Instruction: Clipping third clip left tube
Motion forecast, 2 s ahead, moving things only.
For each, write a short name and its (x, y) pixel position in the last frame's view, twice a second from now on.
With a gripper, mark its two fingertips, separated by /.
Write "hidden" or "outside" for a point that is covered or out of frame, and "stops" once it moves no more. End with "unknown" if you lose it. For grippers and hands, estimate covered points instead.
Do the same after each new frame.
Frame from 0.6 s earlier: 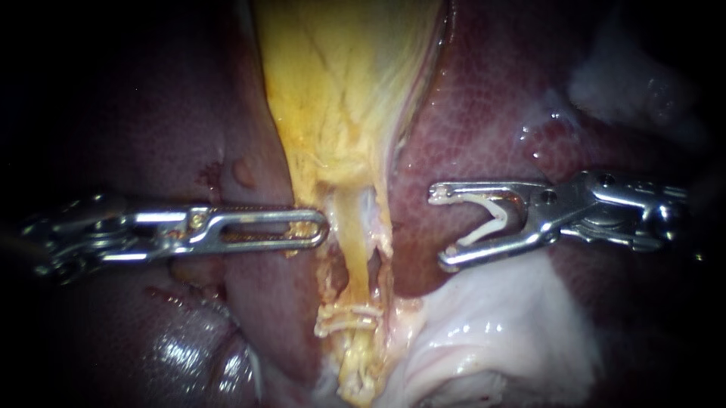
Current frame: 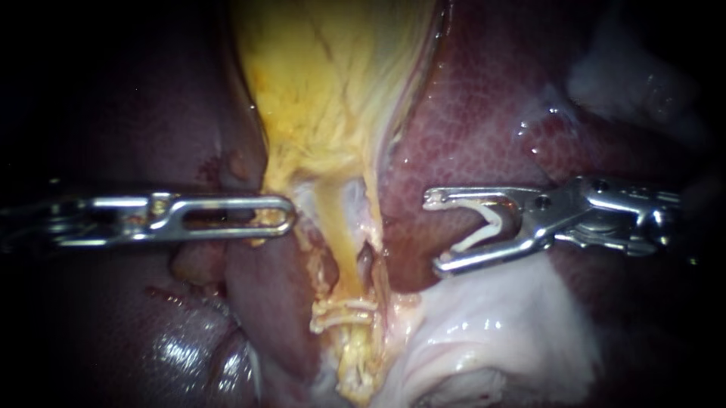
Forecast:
white surgical clip: (466, 223) (397, 264) (353, 277) (330, 294) (320, 287)
yellow gallbladder with ducts: (337, 127) (322, 123) stops
left gripper: (295, 215)/(292, 221) (255, 194)/(252, 199) (247, 190)/(244, 196) (250, 192)/(247, 198) (257, 197)/(253, 202)
right gripper: (424, 198)/(434, 267) (361, 240)/(366, 302) (321, 251)/(319, 314) (294, 269)/(299, 331) (279, 274)/(286, 307)

